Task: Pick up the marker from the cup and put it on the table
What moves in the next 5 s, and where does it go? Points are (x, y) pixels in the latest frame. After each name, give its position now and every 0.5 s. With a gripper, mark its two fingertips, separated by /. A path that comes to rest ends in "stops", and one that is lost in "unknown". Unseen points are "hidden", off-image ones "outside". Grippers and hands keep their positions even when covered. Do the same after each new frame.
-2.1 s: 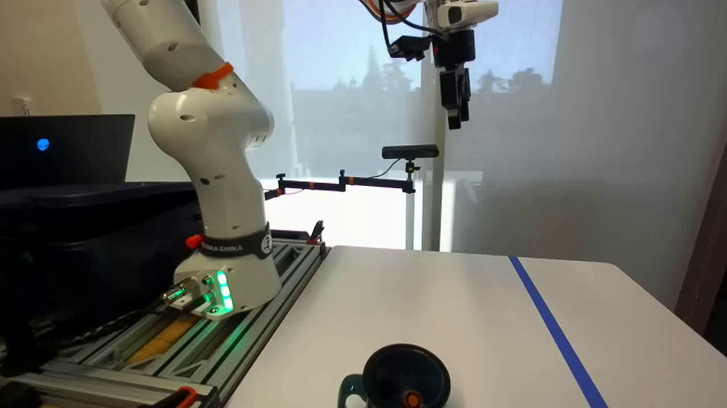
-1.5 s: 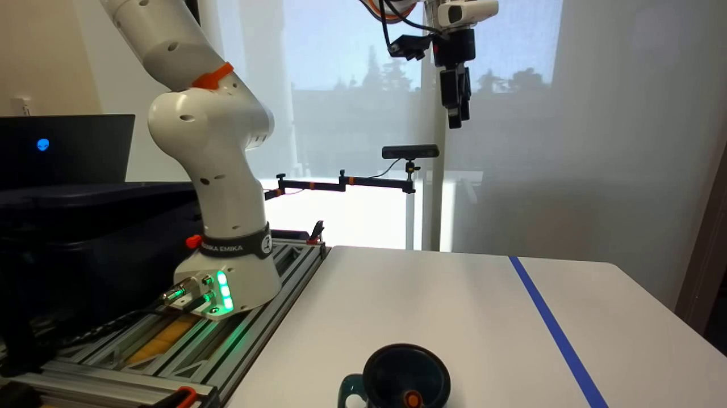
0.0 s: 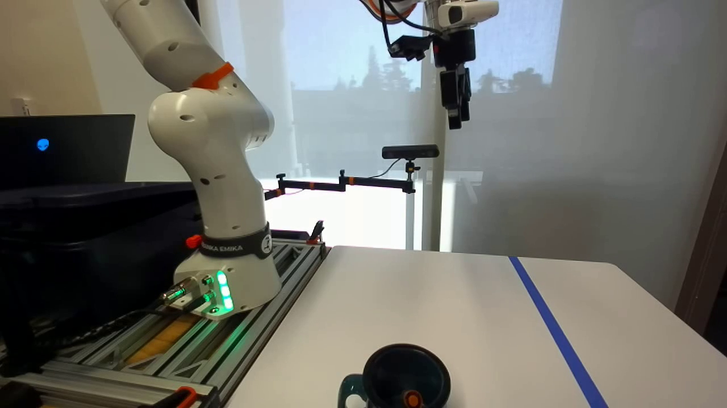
gripper: (457, 129)/(464, 122) (459, 136)/(478, 135) (443, 153)/(480, 155) (407, 185)/(465, 191) (373, 209)/(442, 220) (366, 222)/(435, 236) (365, 237)/(433, 252) (363, 282)/(432, 302) (356, 316)/(428, 337) (363, 347)/(399, 359) (358, 356)/(397, 370)

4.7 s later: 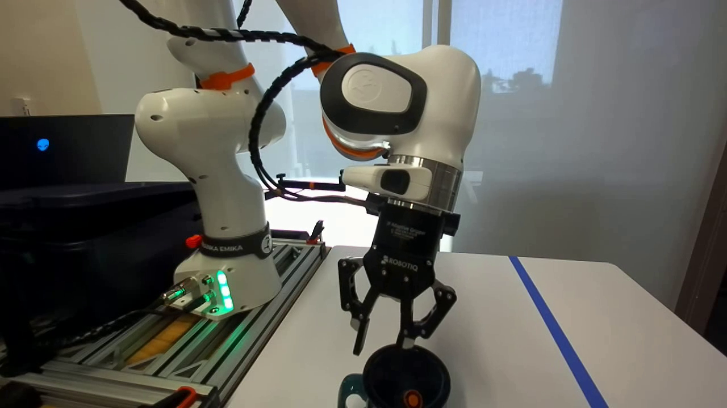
gripper: (359, 353)/(393, 365) (365, 358)/(409, 371) (393, 367)/(435, 374) (394, 378)/(442, 385) (389, 380)/(438, 388) (379, 384)/(425, 393) (376, 387)/(422, 396) (381, 388)/(421, 396) (385, 390)/(427, 399) (392, 392)/(432, 402) (393, 396)/outside

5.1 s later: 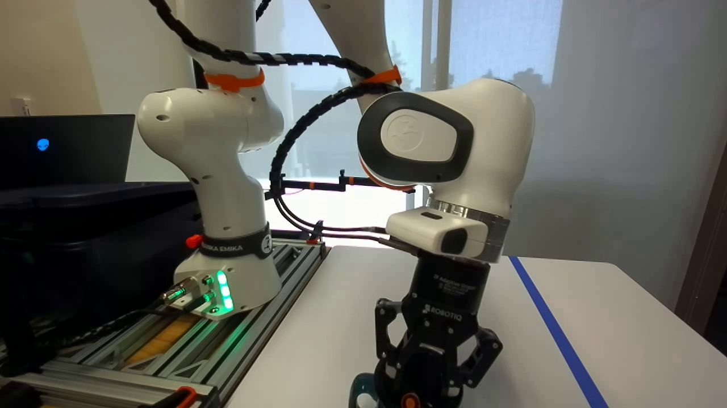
marker with orange cap: (410, 402) (413, 403) (429, 365) (457, 339) (498, 356) (536, 385) hidden hidden hidden hidden hidden
gripper: (394, 398)/outside (402, 407)/outside (416, 373)/(432, 380) (446, 338)/(463, 344) (481, 351)/(498, 358) (525, 395)/(542, 402) outside outside outside outside outside

